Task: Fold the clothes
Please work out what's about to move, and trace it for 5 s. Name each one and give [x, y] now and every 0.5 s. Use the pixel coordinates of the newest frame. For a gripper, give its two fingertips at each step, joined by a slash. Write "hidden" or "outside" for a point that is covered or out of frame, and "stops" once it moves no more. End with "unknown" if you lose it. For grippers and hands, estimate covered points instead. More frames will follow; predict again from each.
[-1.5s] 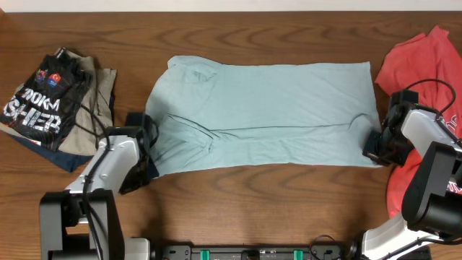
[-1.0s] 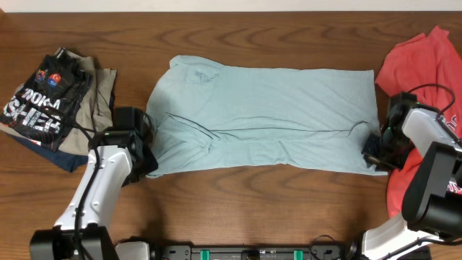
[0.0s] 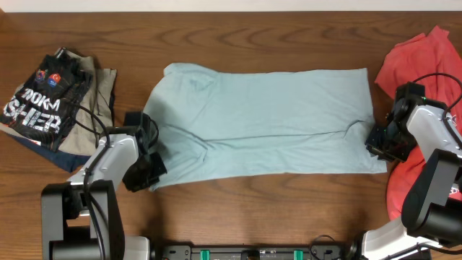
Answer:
light blue T-shirt: [258, 122] [256, 124] [255, 126] [254, 127] stops
robot's left gripper: [152, 182]/[153, 182] [141, 183]/[151, 179] [141, 106]/[161, 99] [162, 77]/[180, 70] [166, 67]/[181, 59] [160, 74]/[175, 64] [169, 70]/[176, 66] [175, 75]/[176, 75] [175, 85]/[175, 84] [176, 87]/[176, 87] [176, 91]/[177, 91]
robot's right gripper: [374, 155]/[378, 157] [367, 150]/[378, 156] [361, 123]/[376, 131] [353, 121]/[369, 128] [353, 121]/[369, 128] [354, 121]/[371, 127] [355, 122]/[370, 128] [359, 88]/[378, 94] [357, 73]/[376, 77] [341, 70]/[359, 73] [354, 77]/[354, 77]

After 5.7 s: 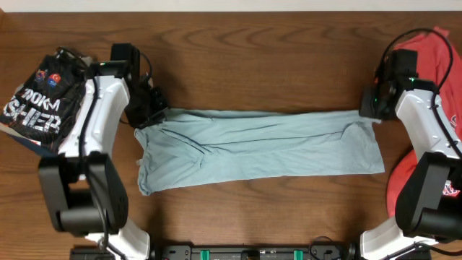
robot's left gripper: [166, 118]/[167, 118] [162, 144]/[163, 143] [161, 155]/[162, 155] [161, 156]/[162, 155] [164, 156]/[165, 156] [162, 165]/[163, 165] [167, 133]/[169, 132] [152, 147]/[174, 139] [157, 163]/[171, 158] [164, 157]/[174, 152] [167, 166]/[167, 166]
robot's right gripper: [373, 112]/[373, 112] [381, 126]/[381, 126] [380, 134]/[384, 135] [378, 137]/[383, 137] [369, 135]/[373, 135] [364, 148]/[367, 149] stops

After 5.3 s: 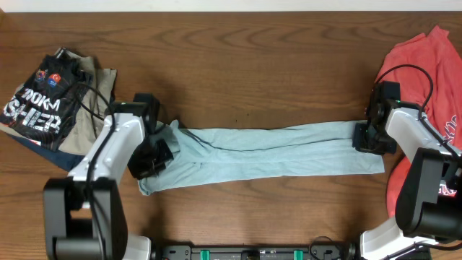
robot's left gripper: [159, 171]/[160, 170] [154, 161]/[164, 156] [160, 155]/[168, 151] [159, 166]/[160, 166] [152, 166]/[152, 166] [140, 183]/[155, 172] [138, 165]/[155, 153] [138, 167]/[155, 154] stops
robot's right gripper: [365, 148]/[370, 149] [365, 149]/[370, 150] [365, 149]/[370, 150] [365, 149]/[370, 150] [365, 149]/[370, 150] [360, 152]/[370, 154] [374, 132]/[388, 136] [366, 136]/[382, 140] [366, 140]/[366, 140] [377, 119]/[377, 119] [330, 128]/[330, 128]

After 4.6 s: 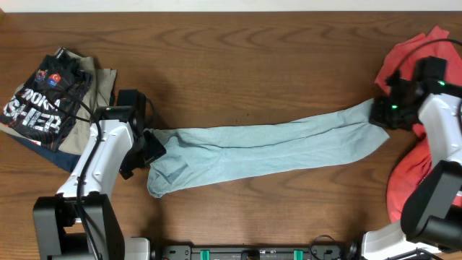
light blue T-shirt: [265, 149] [255, 150] [245, 152] [237, 153] [236, 153] [236, 154] [235, 154] [235, 154] [235, 154] [235, 154] [232, 150]
robot's right gripper: [368, 119]/[368, 119] [322, 129]/[322, 129] [298, 138]/[298, 138] [283, 139]/[283, 139] [287, 137]/[297, 136] [291, 151]/[299, 149] [269, 169]/[279, 166] [268, 136]/[279, 133] [267, 140]/[280, 138] [267, 143]/[271, 142] [266, 133]/[266, 133]

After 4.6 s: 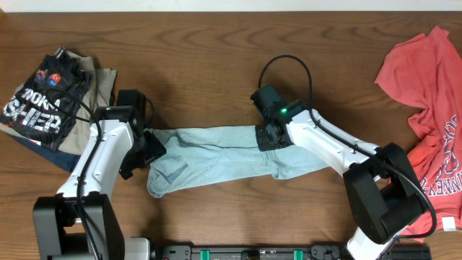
light blue T-shirt: [235, 154] [232, 150] [231, 148] [231, 148] [231, 148] [231, 148] [231, 148] [225, 149] [206, 149] [220, 147] [230, 147]
robot's left gripper: [135, 170]/[157, 155] [135, 170]/[157, 155] [135, 170]/[157, 155] [134, 171]/[158, 155] [128, 170]/[157, 154] [138, 172]/[169, 159] [155, 170]/[175, 162] [164, 163]/[165, 162] [136, 144]/[137, 143] [212, 138]/[213, 137] [233, 141]/[233, 140]
robot's right gripper: [270, 141]/[270, 141] [263, 131]/[263, 131] [258, 126]/[258, 126] [251, 124]/[258, 123] [267, 133]/[282, 132] [278, 134]/[294, 133] [298, 136]/[314, 136] [313, 134]/[328, 135] [328, 133]/[344, 135] stops

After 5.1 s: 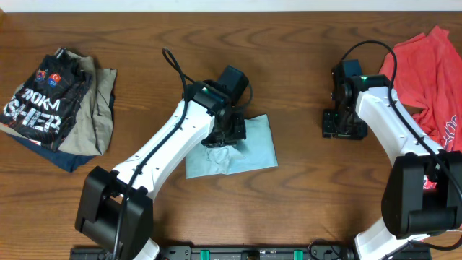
light blue T-shirt: [230, 147] [234, 146] [238, 146] [238, 146] [238, 146] [238, 145] [178, 117] [130, 107] [85, 102] [62, 101] [56, 103]
robot's left gripper: [234, 141]/[235, 141] [248, 141]/[249, 141] [248, 136]/[266, 135] [192, 128]/[217, 119] [189, 147]/[216, 140] [209, 144]/[210, 144] [156, 105]/[156, 105] [36, 87]/[37, 86] outside/[22, 93] [68, 79]/[99, 60] [138, 144]/[173, 134]
robot's right gripper: [328, 135]/[345, 137] [327, 136]/[345, 137] [317, 136]/[334, 137] [287, 140]/[302, 138] [284, 141]/[299, 138] [284, 141]/[299, 138] [286, 142]/[301, 139] [286, 143]/[302, 140] [285, 143]/[303, 140] [283, 126]/[313, 127] [320, 133]/[350, 145]

